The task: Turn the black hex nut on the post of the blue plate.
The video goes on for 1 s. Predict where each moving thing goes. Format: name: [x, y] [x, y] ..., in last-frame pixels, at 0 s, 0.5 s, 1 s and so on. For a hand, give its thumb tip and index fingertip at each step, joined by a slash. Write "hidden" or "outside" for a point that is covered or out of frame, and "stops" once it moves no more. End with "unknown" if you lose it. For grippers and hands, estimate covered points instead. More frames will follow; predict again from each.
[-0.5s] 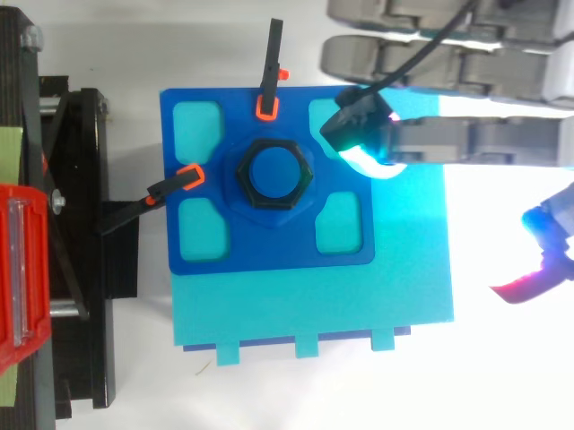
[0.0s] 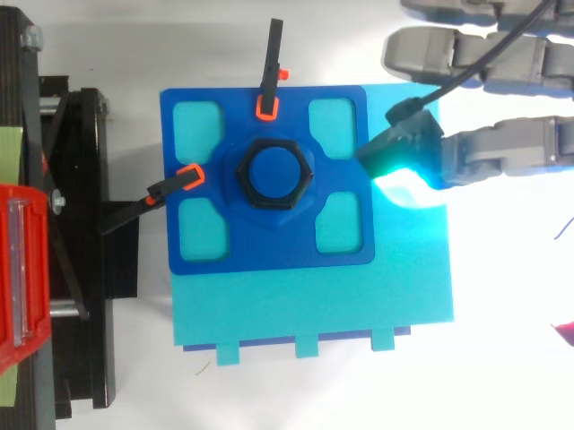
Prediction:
grey robot hand: [554, 327]/[405, 196] [571, 354]/[412, 215] [572, 348]/[420, 216]

